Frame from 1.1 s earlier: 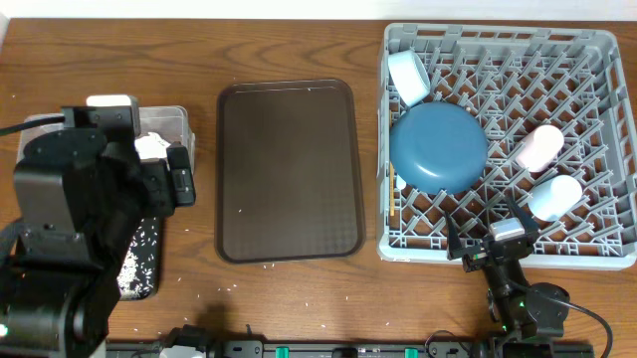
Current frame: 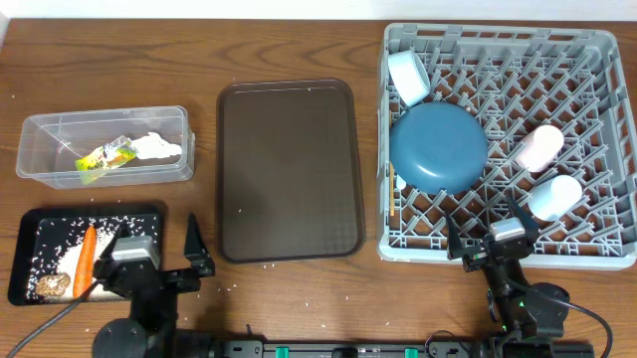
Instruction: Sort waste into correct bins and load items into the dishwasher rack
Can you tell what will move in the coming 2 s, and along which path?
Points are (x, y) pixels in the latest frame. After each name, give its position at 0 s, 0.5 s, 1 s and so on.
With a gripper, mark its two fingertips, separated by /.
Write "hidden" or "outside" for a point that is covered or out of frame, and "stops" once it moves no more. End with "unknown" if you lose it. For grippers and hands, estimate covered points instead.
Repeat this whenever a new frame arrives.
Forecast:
robot's left gripper: (130, 222)/(193, 215) (160, 206)/(215, 202) (170, 205)/(222, 201) stops

